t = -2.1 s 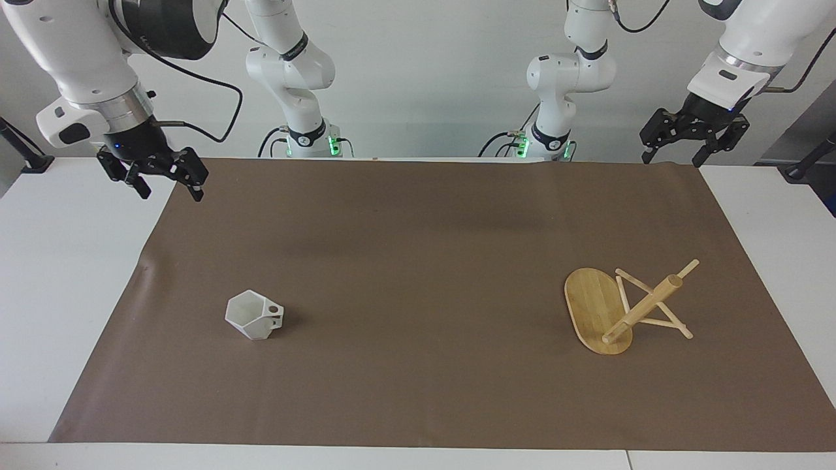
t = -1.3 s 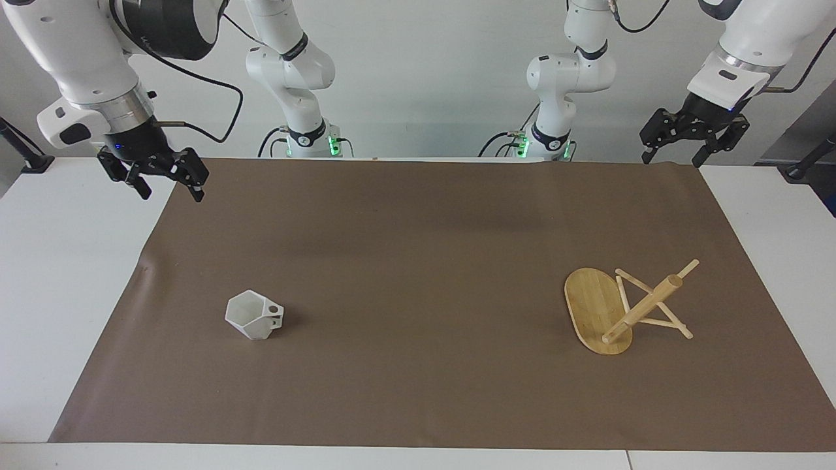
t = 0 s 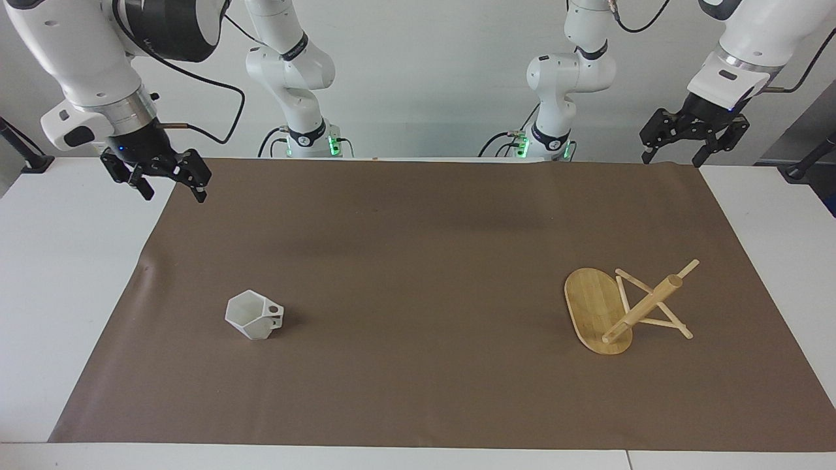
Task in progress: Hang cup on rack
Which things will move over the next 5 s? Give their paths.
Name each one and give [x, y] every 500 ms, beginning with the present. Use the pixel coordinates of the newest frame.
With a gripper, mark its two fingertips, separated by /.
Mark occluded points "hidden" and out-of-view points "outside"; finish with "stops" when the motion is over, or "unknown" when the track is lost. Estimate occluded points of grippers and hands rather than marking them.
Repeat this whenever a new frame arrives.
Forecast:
robot's left gripper: [648, 160]/[695, 163] [648, 160]/[695, 163] [648, 160]/[695, 163] [648, 160]/[695, 163] [648, 160]/[695, 163] [648, 160]/[695, 163] [648, 160]/[695, 163] [645, 160]/[692, 163] [642, 160]/[689, 161] [641, 159]/[685, 156] [621, 162]/[649, 148]
robot's right gripper: [152, 196]/[200, 199] [152, 197]/[201, 199] [154, 211]/[202, 213] [177, 256]/[221, 257] [183, 286]/[225, 288] [193, 305]/[234, 306] [199, 317]/[239, 317] [211, 317]/[247, 316] [223, 318]/[240, 318] [226, 317]/[234, 317] [229, 317]/[231, 317]

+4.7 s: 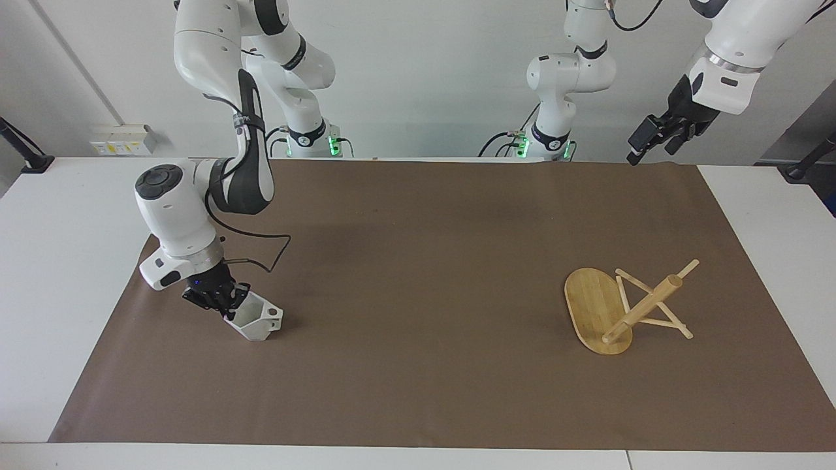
white hexagonal cup: [253, 316] [261, 313] [345, 293] [465, 254] [519, 204] [524, 192] [536, 185] stops
robot's left gripper: [634, 161]/[669, 151] [605, 160]/[630, 144] [590, 165]/[597, 140] [575, 174]/[563, 143] [592, 184]/[572, 151] [596, 213]/[574, 178] [580, 211]/[560, 175] [574, 209]/[554, 173] [561, 210]/[542, 175] [561, 213]/[542, 177] [552, 210]/[538, 184]
robot's right gripper: [229, 317]/[231, 317] [236, 315]/[238, 315] [319, 297]/[320, 296] [439, 259]/[440, 259] [492, 214]/[494, 213] [496, 203]/[498, 202] [508, 196]/[509, 195] stops

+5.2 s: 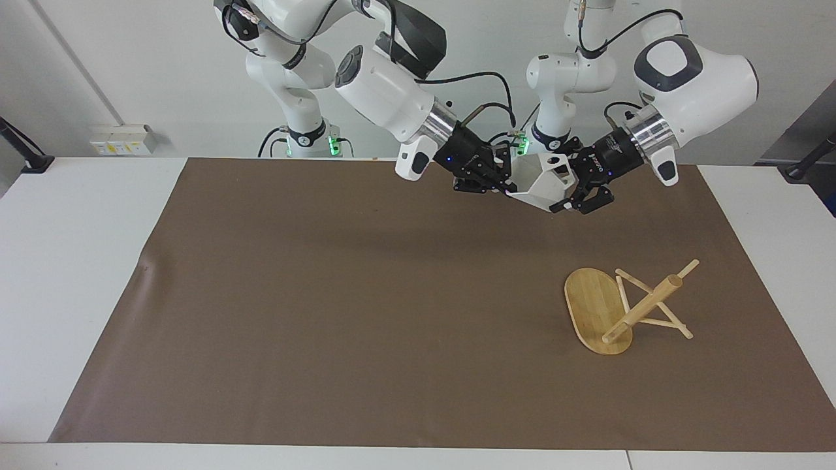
white hexagonal cup: [541, 181] [538, 182] [541, 187] [545, 221] [561, 249] [577, 268] [586, 274] [594, 281] [600, 286] [605, 289] [615, 291]
robot's left gripper: [551, 210]/[538, 184] [549, 209]/[537, 183] [554, 214]/[539, 187] [562, 236]/[539, 211] [577, 257]/[551, 235] [589, 272]/[560, 254] [595, 278]/[566, 261] [602, 284]/[573, 269] [607, 286]/[577, 273] [610, 290]/[580, 277] [620, 292]/[589, 279]
robot's right gripper: [512, 194]/[515, 192] [496, 203]/[521, 187] [476, 213]/[513, 192] [333, 248]/[375, 244] [207, 247]/[255, 248] [170, 219]/[216, 223] [157, 201]/[203, 205] [161, 197]/[208, 200] [172, 193]/[218, 196] [181, 186]/[227, 188] [180, 188]/[226, 190]

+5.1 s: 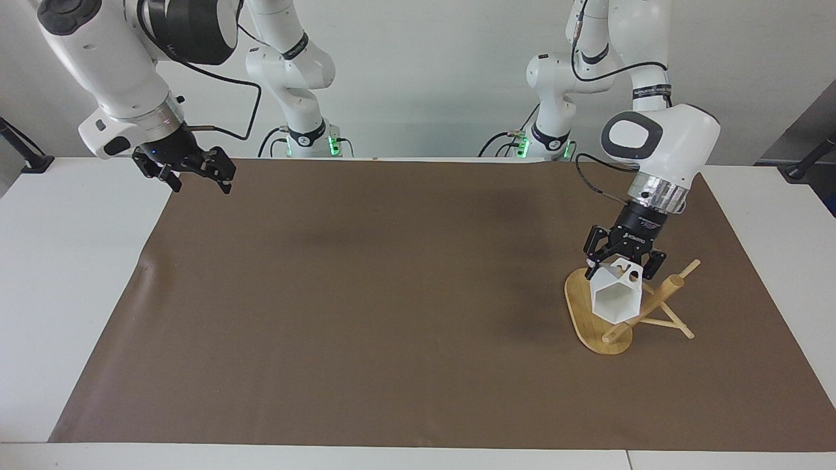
robot's left gripper: [621, 292]/[591, 280] [624, 294]/[594, 283] [637, 293]/[596, 279] [638, 293]/[597, 279] [653, 287]/[609, 270] [659, 266]/[616, 243] [678, 244]/[647, 215] [691, 222]/[680, 194] [693, 195]/[708, 174] [660, 174]/[701, 163] [643, 167]/[685, 164]

